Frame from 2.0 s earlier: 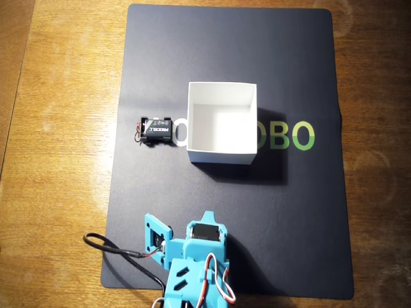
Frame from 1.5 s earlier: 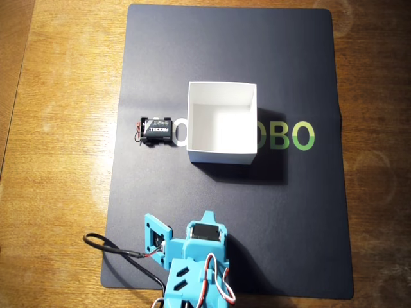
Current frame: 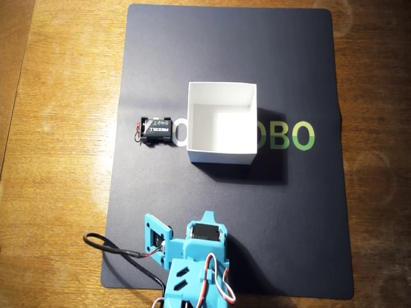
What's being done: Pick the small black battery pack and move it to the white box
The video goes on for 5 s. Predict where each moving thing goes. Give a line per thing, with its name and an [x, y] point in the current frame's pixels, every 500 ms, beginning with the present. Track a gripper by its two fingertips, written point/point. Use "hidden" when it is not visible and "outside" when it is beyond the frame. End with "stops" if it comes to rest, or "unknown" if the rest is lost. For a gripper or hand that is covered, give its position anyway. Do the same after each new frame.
blue robot gripper: [209, 212]/[209, 218] [209, 212]/[209, 218] [209, 212]/[209, 218] [209, 210]/[209, 216] [206, 195]/[205, 201] [166, 149]/[166, 157] [146, 123]/[146, 139] [146, 116]/[145, 141] [149, 116]/[147, 143] [151, 116]/[149, 144] [154, 116]/[152, 144]

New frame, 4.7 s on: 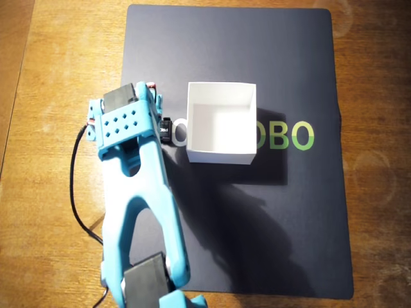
small black battery pack: [156, 130] [156, 130] [156, 131] [156, 131] [156, 132] [156, 133] [156, 135] [157, 136] [159, 137] [157, 128] [150, 101]
blue robot gripper: [152, 116]/[150, 144] [154, 116]/[152, 145] [155, 117]/[153, 145] [154, 119]/[153, 146] [154, 120]/[152, 147] [155, 121]/[153, 147] [156, 123]/[154, 148] [156, 125]/[154, 148] [158, 126]/[157, 148] [155, 117]/[156, 140] [146, 89]/[150, 113]

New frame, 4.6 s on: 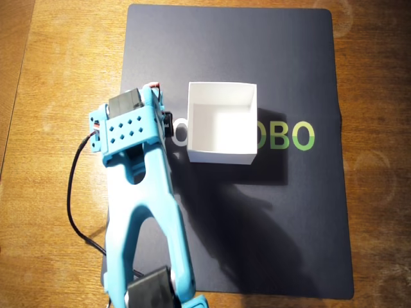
small black battery pack: [157, 126] [148, 94] hidden hidden hidden hidden hidden hidden hidden hidden hidden
blue robot gripper: [154, 114]/[155, 137] [144, 82]/[149, 107] [196, 72]/[196, 98] [217, 91]/[214, 116] [218, 105]/[215, 130] [221, 103]/[219, 128] [220, 107]/[219, 130] [219, 108]/[218, 132] [218, 105]/[218, 132] [217, 100]/[218, 132] [212, 92]/[213, 124]

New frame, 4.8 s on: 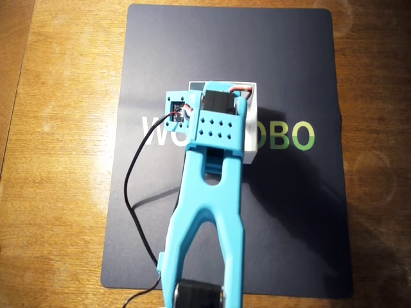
blue robot gripper: [217, 99]/[218, 132] [205, 80]/[205, 113] [185, 70]/[186, 104] [136, 98]/[145, 132] [161, 145]/[166, 175] [193, 174]/[194, 202] [206, 197]/[205, 215] [205, 210]/[204, 218] stops

